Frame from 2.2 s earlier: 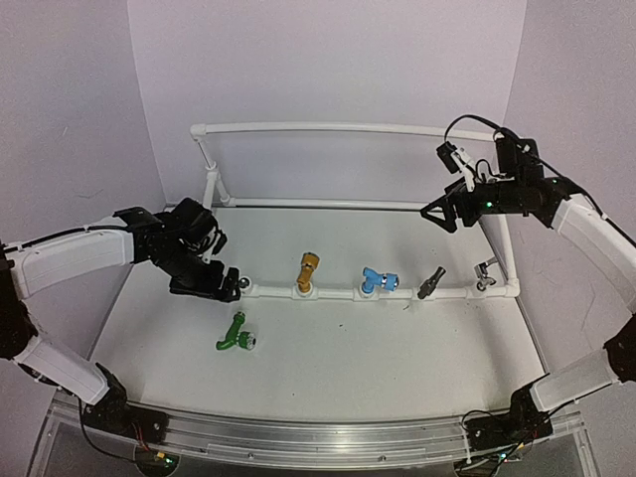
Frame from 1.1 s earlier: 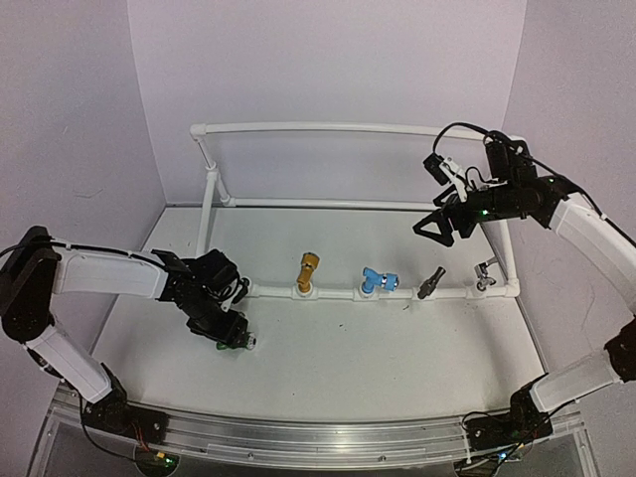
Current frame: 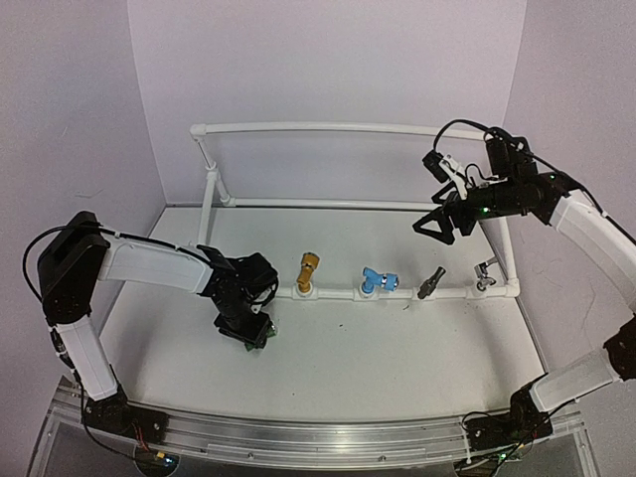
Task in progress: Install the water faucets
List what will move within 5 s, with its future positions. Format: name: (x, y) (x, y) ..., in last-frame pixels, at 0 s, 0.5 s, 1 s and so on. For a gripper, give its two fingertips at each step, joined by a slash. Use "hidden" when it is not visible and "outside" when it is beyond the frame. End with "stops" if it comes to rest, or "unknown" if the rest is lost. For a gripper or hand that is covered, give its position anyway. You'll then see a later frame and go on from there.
green faucet: (256, 332) hidden hidden (283, 306) (344, 233) (365, 212) (384, 194) (399, 182) (399, 188) (389, 192) (372, 201)
left gripper: (254, 341)/(261, 329) (261, 344)/(268, 333) (270, 337)/(275, 327) (281, 325)/(281, 316) (347, 266)/(339, 257) (364, 247)/(357, 236) (378, 230)/(373, 217) (389, 217)/(385, 203) (386, 223)/(382, 209) (373, 216)/(370, 205) (356, 217)/(354, 209)
right gripper: (412, 228)/(431, 199) (416, 224)/(434, 193) (414, 226)/(431, 196) (409, 230)/(424, 201) (396, 225)/(403, 195) (401, 228)/(404, 194) (407, 232)/(408, 193) (410, 232)/(410, 194) (403, 226)/(406, 200) (394, 227)/(396, 205) (383, 233)/(383, 212)

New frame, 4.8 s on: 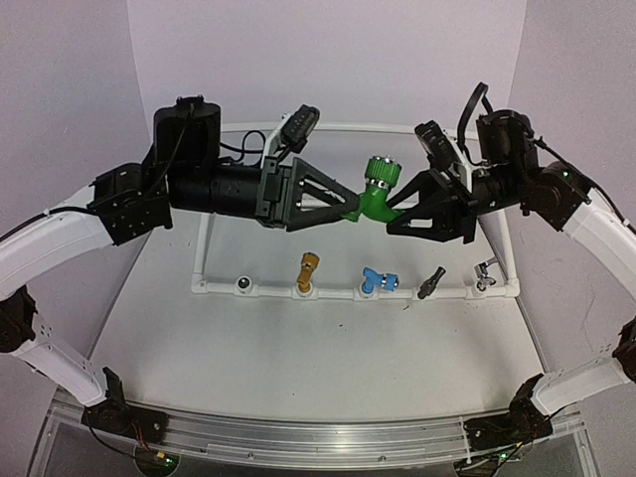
green faucet: (376, 196) (364, 212) (358, 224) (353, 226) (329, 223) (257, 249) (241, 266) (245, 270) stops
left gripper: (359, 206)/(358, 199) (351, 239)/(348, 228) (363, 248)/(353, 231) (365, 244)/(357, 232) (330, 240)/(324, 230) (249, 262)/(256, 253) (233, 276)/(242, 266) (238, 278)/(245, 267) stops
right gripper: (387, 230)/(387, 206) (375, 241)/(375, 223) (371, 250)/(370, 234) (369, 255)/(368, 235) (373, 265)/(365, 230) (386, 265)/(390, 234) (392, 273)/(401, 241) stops

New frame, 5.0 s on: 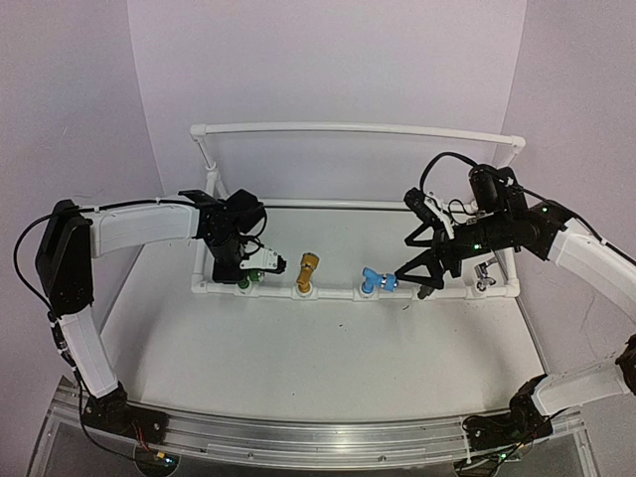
green faucet: (245, 274) (256, 300) (269, 332) (269, 332) (269, 332) (269, 332) (269, 332) (269, 332) (269, 332) (265, 337) (261, 339)
white pipe frame: (358, 213) (358, 213) (358, 213) (358, 213) (358, 213) (358, 213) (358, 213) (358, 213) (356, 215) (350, 224) (350, 226)
orange faucet: (307, 271) (307, 271) (307, 271) (307, 271) (307, 271) (307, 271) (307, 271) (307, 271) (314, 277) (321, 291) (323, 295)
blue faucet: (380, 280) (380, 280) (380, 280) (380, 280) (380, 280) (380, 280) (380, 280) (380, 280) (386, 286) (396, 297) (400, 300)
dark gray faucet: (430, 284) (430, 284) (430, 284) (430, 284) (430, 284) (430, 284) (430, 284) (430, 284) (438, 287) (448, 295) (450, 297)
chrome faucet: (485, 275) (485, 275) (485, 275) (485, 275) (485, 275) (485, 275) (485, 275) (485, 275) (490, 277) (496, 280) (497, 280)
left gripper: (235, 280)/(245, 270) (224, 291)/(245, 269) (229, 292)/(251, 269) (241, 283)/(259, 266) (233, 269)/(237, 256) (214, 237)/(224, 227) (202, 218)/(215, 211) (201, 219)/(213, 215) (197, 223)/(209, 220) (190, 239)/(202, 237) (190, 244)/(202, 242)
right gripper: (396, 274)/(405, 241) (396, 274)/(405, 241) (393, 269)/(403, 236) (375, 252)/(386, 216) (349, 252)/(357, 207) (355, 269)/(363, 228) (363, 281)/(370, 244) (372, 286)/(379, 252) stops

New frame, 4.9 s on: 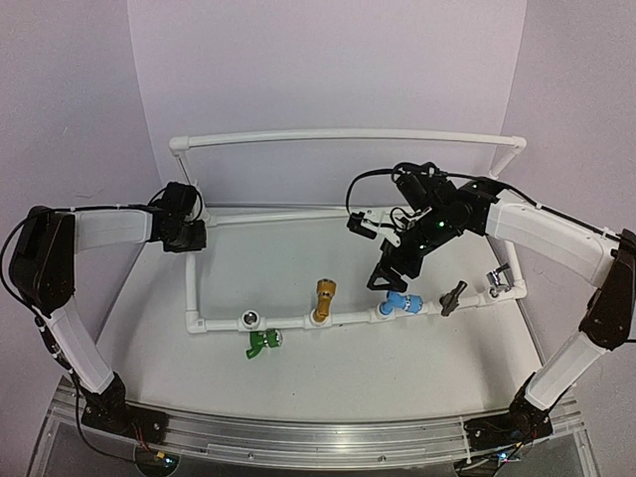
green faucet: (261, 339) (261, 339) (263, 343) (273, 366) (279, 384) (281, 392) (281, 392) (282, 390) stops
white pipe frame: (348, 229) (355, 220) (353, 225) (343, 240) (334, 251) (330, 256) stops
orange faucet: (324, 299) (321, 285) (320, 292) (327, 313) (333, 331) (334, 338) hidden hidden (333, 339) stops
blue faucet: (401, 303) (396, 293) (395, 299) (404, 312) (410, 324) (412, 330) hidden hidden (411, 330) stops
dark gray faucet: (451, 299) (447, 293) (447, 297) (455, 305) (460, 313) (461, 317) hidden hidden (460, 317) hidden hidden
left gripper: (188, 248)/(200, 246) (195, 233)/(207, 231) (194, 242)/(206, 240) (185, 266)/(198, 264) (182, 283)/(200, 281) (206, 277)/(214, 272) (229, 270)/(228, 263) (235, 269)/(234, 263) stops
right gripper: (368, 287)/(376, 254) (367, 287)/(376, 254) (368, 289)/(376, 256) (368, 292)/(375, 258) (355, 296)/(366, 263) (340, 342)/(339, 309) (317, 390)/(305, 360) (304, 397)/(290, 373) (300, 387)/(288, 373) stops

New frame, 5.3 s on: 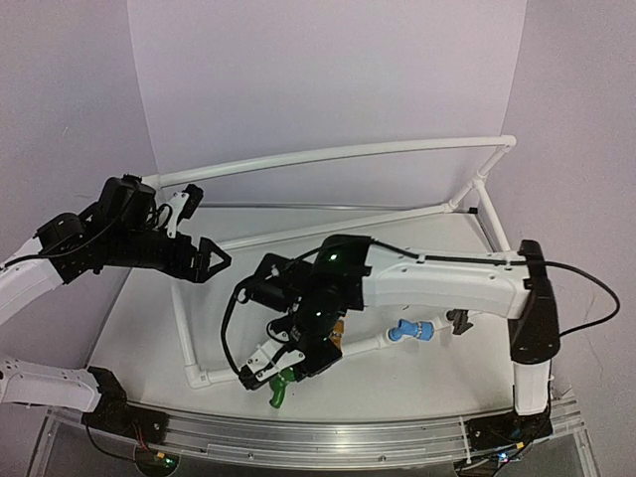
green faucet: (282, 379) (283, 317) (282, 267) (276, 269) (271, 275) (273, 262) (273, 252) (271, 248) (266, 245) hidden hidden
left gripper: (231, 263)/(231, 258) (242, 258)/(242, 252) (250, 248)/(249, 239) (259, 248)/(257, 236) (272, 250)/(270, 241) (268, 241)/(271, 231) (263, 232)/(269, 222) (259, 239)/(266, 216) (250, 251)/(250, 208) (212, 236)/(213, 214) (183, 226)/(183, 220)
right gripper: (300, 378)/(293, 363) (302, 320)/(298, 302) (301, 272)/(298, 251) (295, 272)/(291, 250) (289, 278)/(284, 254) (286, 262)/(279, 239) (280, 253)/(271, 230) (273, 255)/(262, 233) (270, 265)/(259, 245) (264, 317)/(258, 300) (260, 360)/(256, 346)

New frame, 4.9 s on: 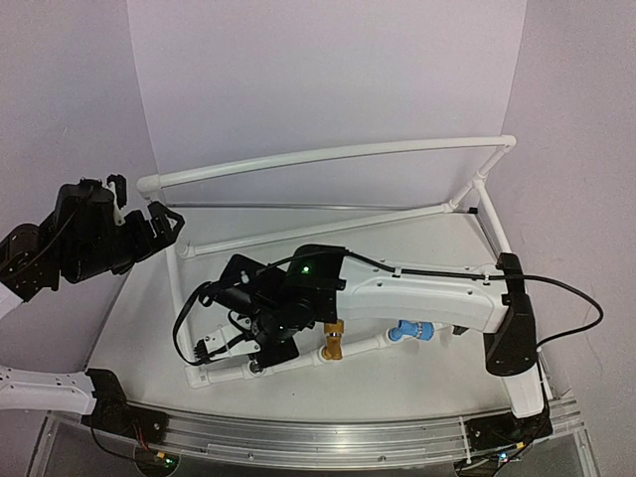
left gripper: (183, 225)/(183, 219) (181, 229)/(180, 223) (178, 230)/(178, 224) (180, 233)/(179, 227) (176, 231)/(175, 225) (173, 230)/(172, 224) (169, 228)/(168, 222) (170, 231)/(169, 225) (171, 234)/(170, 228) (165, 232)/(165, 226) (161, 230)/(160, 224)
right gripper: (260, 359)/(256, 345) (261, 370)/(257, 356) (264, 379)/(258, 365) (263, 379)/(258, 365) (263, 380)/(259, 366) (260, 379)/(260, 366) (256, 379)/(262, 366) (253, 379)/(263, 368) (251, 377)/(265, 370) stops

